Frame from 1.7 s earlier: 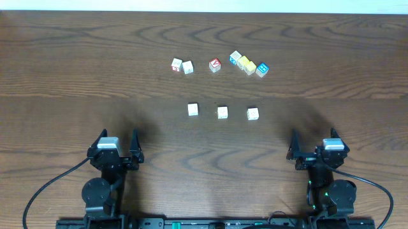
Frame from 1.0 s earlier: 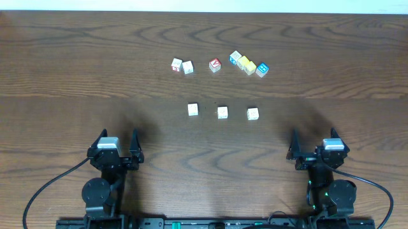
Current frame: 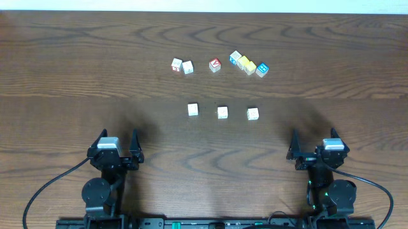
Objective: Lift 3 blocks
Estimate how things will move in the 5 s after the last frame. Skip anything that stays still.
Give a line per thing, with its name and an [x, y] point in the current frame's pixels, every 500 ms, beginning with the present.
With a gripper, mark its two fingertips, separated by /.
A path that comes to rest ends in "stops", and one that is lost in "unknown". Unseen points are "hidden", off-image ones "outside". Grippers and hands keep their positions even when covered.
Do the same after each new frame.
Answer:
robot's left gripper: [108, 131]/[135, 130] [108, 131]/[135, 130] [108, 131]/[135, 130] [107, 131]/[135, 130] [110, 129]/[138, 130] [122, 118]/[150, 126] [148, 108]/[168, 112] [140, 118]/[164, 112] [149, 115]/[161, 111] [147, 120]/[166, 113] [147, 121]/[166, 113]
robot's right gripper: [294, 130]/[329, 129] [294, 130]/[329, 129] [281, 132]/[311, 126] [301, 131]/[333, 117] [294, 90]/[328, 87] [273, 92]/[301, 94] [270, 90]/[298, 94] [275, 87]/[285, 89] [273, 97]/[273, 97] [250, 103]/[266, 103] [244, 110]/[262, 108]

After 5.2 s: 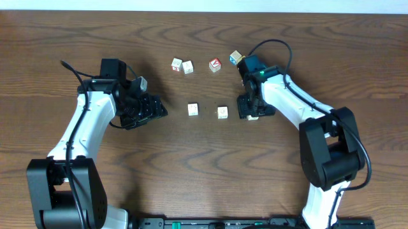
white wooden block: [222, 113] [222, 113] [222, 113] [222, 113] [222, 113] [222, 113] hidden hidden [243, 113] [245, 113] [248, 114]
robot's right gripper: [244, 115]/[261, 113] [251, 113]/[259, 113] [255, 113]/[262, 113] [253, 112]/[268, 111] [220, 104]/[236, 102] [216, 110]/[232, 109] [219, 115]/[234, 115] [222, 113]/[231, 111] [232, 115]/[239, 114] [246, 111]/[253, 111] [244, 112]/[252, 113]

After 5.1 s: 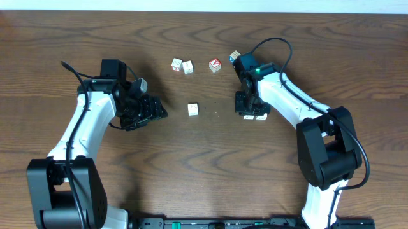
white wooden block: [193, 109] [193, 109] [193, 109] [193, 109] hidden hidden [230, 113] [237, 113] stops
robot's left gripper: [147, 123]/[166, 115] [147, 123]/[166, 115] [147, 123]/[166, 115] [147, 122]/[166, 114] [144, 125]/[163, 117] [143, 125]/[163, 117] [143, 125]/[163, 117] [143, 125]/[163, 117] [143, 125]/[163, 117] [166, 112]/[172, 110] [178, 110]/[185, 109]
robot's right gripper: [244, 112]/[252, 113] [242, 112]/[254, 113] [231, 93]/[244, 94] [185, 103]/[200, 101] [186, 106]/[201, 105] [193, 110]/[200, 109] [220, 113]/[228, 113] [233, 114]/[243, 115] [226, 111]/[244, 110] [264, 95]/[265, 95] [269, 112]/[269, 112]

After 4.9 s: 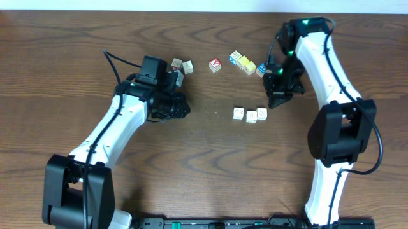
robot's left gripper: [181, 110]/[188, 110] [169, 109]/[184, 108] [168, 110]/[183, 109] stops
robot's right gripper: [270, 108]/[270, 108] [263, 122]/[263, 122] [257, 132]/[257, 132] [256, 132]/[256, 132] [252, 129]/[252, 129] [253, 126]/[253, 126] [253, 124]/[253, 124] [253, 122]/[253, 122] [252, 120]/[252, 120] [256, 114]/[256, 114] [275, 116]/[275, 116]

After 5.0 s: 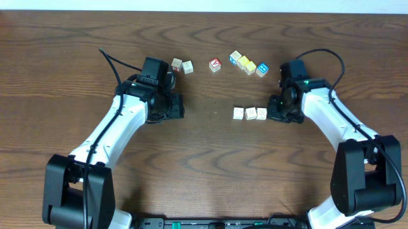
robot's left gripper: [168, 112]/[183, 111] [167, 114]/[183, 112] [167, 114]/[183, 112] [167, 114]/[183, 112] [167, 114]/[183, 112] [167, 113]/[183, 112] [167, 113]/[183, 111] [167, 113]/[183, 111] [167, 113]/[183, 112] [168, 113]/[183, 112] [185, 105]/[192, 104]
robot's right gripper: [275, 116]/[275, 116] [269, 113]/[269, 113] [269, 111]/[269, 111] [268, 110]/[268, 110] [266, 106]/[266, 106] [259, 92]/[259, 92] [228, 104]/[228, 104] [230, 111]/[230, 111] [232, 112]/[232, 112] [233, 110]/[233, 110] [273, 103]/[273, 103]

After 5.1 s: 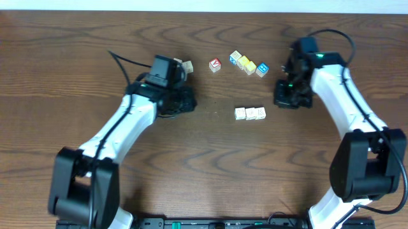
robot's left gripper: [191, 104]/[198, 103] [209, 109]/[213, 108] [217, 111]/[218, 110] [224, 118]/[225, 118] [223, 119]/[224, 119] [207, 116]/[208, 116] [204, 115]/[205, 115] [187, 120]/[188, 120] [177, 121]/[178, 121] stops
robot's right gripper: [281, 106]/[281, 106] [276, 113]/[276, 113] [272, 110]/[272, 110] [264, 112]/[264, 112] [263, 112]/[263, 112] [259, 113]/[259, 113] [259, 111]/[259, 111] [268, 122]/[268, 122] [256, 128]/[256, 128] [257, 124]/[257, 124] [254, 123]/[254, 123]

